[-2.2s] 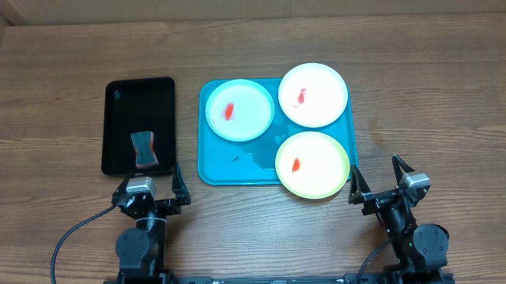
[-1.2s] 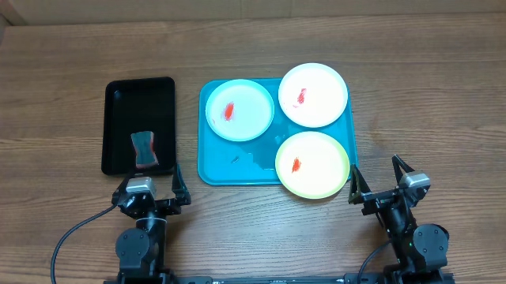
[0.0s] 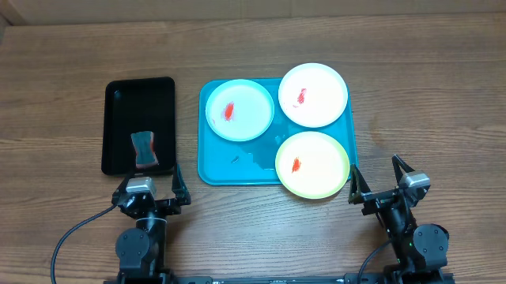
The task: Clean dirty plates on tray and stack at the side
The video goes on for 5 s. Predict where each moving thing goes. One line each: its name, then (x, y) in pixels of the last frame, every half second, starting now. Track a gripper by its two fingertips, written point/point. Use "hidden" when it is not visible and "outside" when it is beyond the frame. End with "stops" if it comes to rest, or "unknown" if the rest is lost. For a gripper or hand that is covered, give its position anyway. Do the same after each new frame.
robot's left gripper: (134, 170)/(175, 164) (134, 170)/(175, 164) (134, 170)/(175, 164) (134, 170)/(175, 164) (134, 170)/(175, 164) (134, 170)/(175, 164) (134, 170)/(175, 164) (134, 170)/(175, 164) (131, 164)/(174, 160) (118, 149)/(165, 144) (132, 104)/(177, 99)
robot's right gripper: (354, 164)/(393, 157) (354, 164)/(393, 157) (354, 164)/(393, 157) (354, 164)/(393, 157) (354, 164)/(393, 157) (354, 164)/(393, 157) (354, 164)/(394, 157) (354, 164)/(394, 156) (351, 164)/(390, 154) (348, 116)/(389, 113) (329, 85)/(366, 87)

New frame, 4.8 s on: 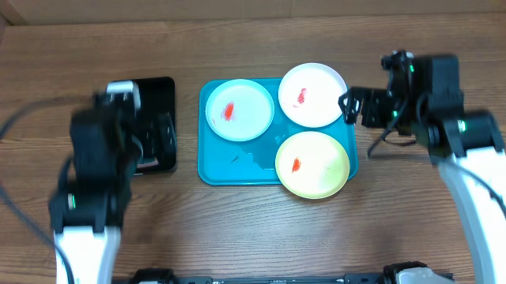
light blue plate: (240, 110) (240, 110) (240, 110) (239, 109) (238, 109) (237, 109) (238, 110) (238, 110) (238, 110) (237, 116) (235, 124)
green and red sponge: (145, 149) (145, 149) (145, 149) (145, 149) (145, 149) (145, 149) (145, 149) (144, 148) (143, 147) (179, 135) (223, 121)
robot's left gripper: (120, 121)/(167, 115) (159, 114)/(197, 108) (148, 120)/(176, 112) (127, 123)/(164, 108) (126, 123)/(164, 107) (128, 134)/(159, 121) (135, 148)/(155, 140) (143, 157)/(152, 153) (145, 148)/(145, 148) (196, 111)/(196, 111) (224, 118)/(224, 118)
robot's right gripper: (340, 99)/(379, 101) (308, 73)/(338, 78) (265, 94)/(287, 99) (270, 109)/(279, 111) (268, 107)/(275, 109) (272, 116)/(272, 116) (271, 116)/(271, 116) (271, 117)/(272, 117) (272, 117)/(272, 117) (271, 123)/(272, 123) (269, 130)/(269, 130)

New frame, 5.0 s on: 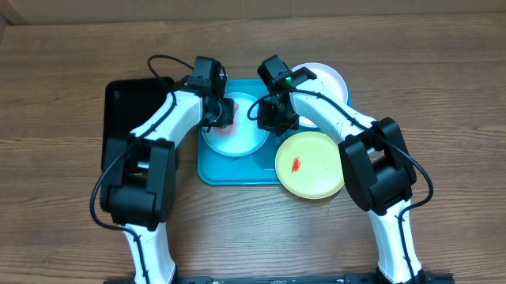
green and red sponge: (223, 121) (235, 129) (224, 120) (229, 133) (221, 124) (225, 136) (226, 131) (221, 131) (222, 121) (228, 125) (220, 126)
robot's left gripper: (224, 118)/(224, 118) (245, 128)/(245, 128) (216, 121)/(216, 121) (236, 133)/(236, 133) (215, 127)/(215, 127) (235, 137)/(235, 137) (222, 130)/(222, 130) (238, 139)/(238, 139) (205, 125)/(205, 125) (232, 131)/(232, 131) (213, 123)/(213, 123)

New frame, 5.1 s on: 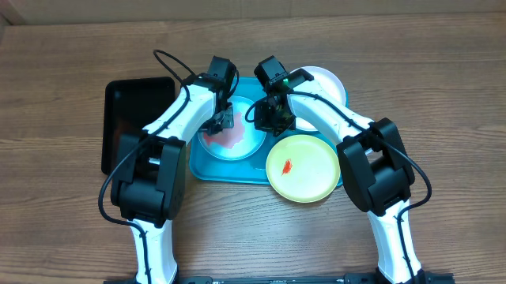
light blue plate: (232, 128) (233, 129) (232, 127) (231, 112) (234, 98) (239, 84) (246, 88) (253, 91) (347, 70) (391, 98) (391, 114)
green and red sponge: (217, 126) (233, 118) (203, 87) (185, 80) (182, 80) (182, 80) (182, 80) (183, 80) (191, 81) stops
robot's left gripper: (213, 128)/(213, 128) (242, 117)/(242, 117) (207, 81)/(207, 81) (183, 74)/(183, 74) (182, 74)/(182, 74) (182, 74)/(182, 74) (182, 73)/(182, 73) (182, 74)/(183, 74) (190, 77)/(190, 77) (195, 76)/(195, 76) (195, 76)/(195, 76)
robot's right gripper: (265, 130)/(265, 130) (266, 130)/(266, 130) (265, 129)/(266, 129) (270, 109)/(270, 109) (270, 99)/(270, 99) (269, 91)/(269, 91) (270, 99)/(270, 99) (293, 92)/(293, 92) (386, 82)/(386, 82) (424, 124)/(424, 124) (412, 146)/(415, 149)

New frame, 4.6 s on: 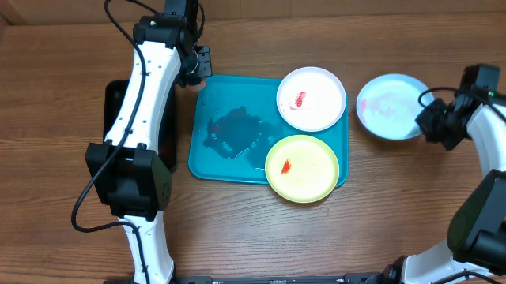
light blue plate: (395, 106) (390, 116) (386, 126) stops
yellow plate: (302, 169) (302, 169) (302, 169) (302, 169) (298, 168) (278, 155) (241, 129) (238, 133) stops
green and red sponge: (195, 81) (195, 81) (195, 81) (195, 81) (195, 81) (195, 81) (195, 81) (205, 88) (209, 102) (216, 112) (223, 122)
robot's left gripper: (195, 76)/(195, 76) (195, 76)/(195, 76) (195, 76)/(195, 76) (195, 76)/(195, 76) (195, 76)/(195, 76) (195, 76)/(195, 76) (195, 76)/(195, 76) (208, 83)/(208, 83) (211, 95)/(211, 95) (225, 125)/(225, 125) (240, 128)/(240, 128)
robot's right gripper: (422, 131)/(422, 131) (406, 142)/(419, 154) (374, 129)/(391, 140) (331, 165)/(348, 171) (334, 174)/(335, 175) (301, 143)/(301, 143) (274, 133)/(275, 133) (266, 139)/(274, 141) (270, 141)/(270, 141) stops

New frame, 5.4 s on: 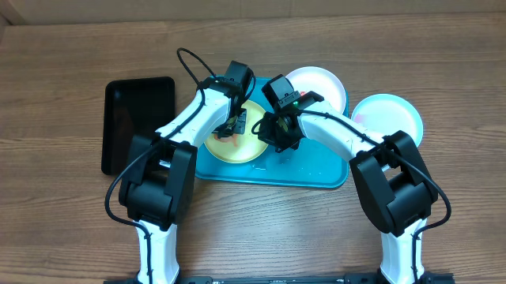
green and red sponge: (229, 130) (236, 135) (229, 129) (230, 140) (233, 129) (228, 137) (233, 130) (230, 138) (232, 127) (236, 130) (206, 100)
robot's left gripper: (221, 130)/(221, 130) (247, 135)/(247, 135) (219, 129)/(219, 129) (241, 143)/(241, 143) (222, 126)/(222, 126) (239, 142)/(239, 142) (220, 128)/(220, 128) (241, 142)/(241, 142) (218, 130)/(218, 130) (242, 132)/(242, 132) (196, 87)/(197, 87)

